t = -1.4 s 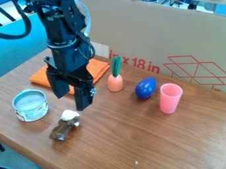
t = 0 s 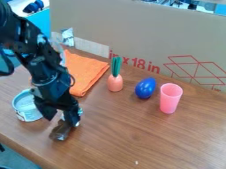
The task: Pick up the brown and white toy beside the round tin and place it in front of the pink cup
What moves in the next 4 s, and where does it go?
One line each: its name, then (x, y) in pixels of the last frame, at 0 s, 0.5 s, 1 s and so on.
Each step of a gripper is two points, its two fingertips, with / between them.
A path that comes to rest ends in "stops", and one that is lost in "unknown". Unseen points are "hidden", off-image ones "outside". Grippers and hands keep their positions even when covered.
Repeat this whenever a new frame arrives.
brown and white plush toy: (65, 125) (55, 122) (52, 105) (93, 107) (126, 129) (141, 117) (146, 117) (144, 123) (144, 125)
black robot gripper: (51, 119)/(72, 126) (42, 125)/(58, 130) (45, 107)/(53, 111) (87, 108)/(93, 113) (120, 129)/(125, 135) (134, 117)/(138, 122) (139, 115)/(143, 121) (135, 120)/(140, 126) (123, 109)/(129, 118)

